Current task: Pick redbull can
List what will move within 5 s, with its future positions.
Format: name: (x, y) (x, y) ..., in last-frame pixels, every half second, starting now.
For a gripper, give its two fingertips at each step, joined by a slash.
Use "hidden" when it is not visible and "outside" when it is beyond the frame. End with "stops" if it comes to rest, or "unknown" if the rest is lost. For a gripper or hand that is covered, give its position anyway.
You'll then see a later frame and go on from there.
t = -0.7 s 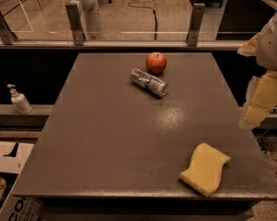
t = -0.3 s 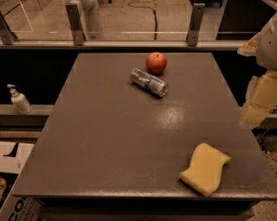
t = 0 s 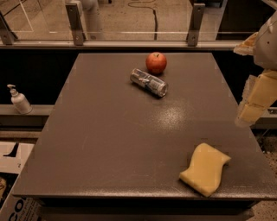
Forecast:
robot gripper: (241, 124)/(235, 51) (218, 126)/(213, 62) (204, 127)/(201, 67) (196, 127)/(195, 69) (188, 127)/(190, 69) (178, 120)/(188, 65) (170, 114)/(184, 64) (163, 110)/(181, 65) (155, 106)/(177, 65) (151, 105)/(174, 65) (148, 100)/(171, 66)

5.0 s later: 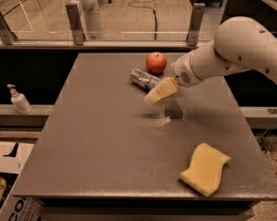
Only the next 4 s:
silver redbull can: (148, 82) (149, 82) (149, 81) (149, 81) (150, 79) (150, 76) (150, 71) (152, 67) (155, 62)
robot gripper: (148, 100)/(171, 66) (148, 97)/(167, 69) (148, 94)/(163, 73) (149, 91)/(160, 75) (150, 89)/(161, 74) (151, 86)/(161, 72) (152, 83)/(162, 68) (154, 80)/(165, 64) (157, 77)/(168, 58)

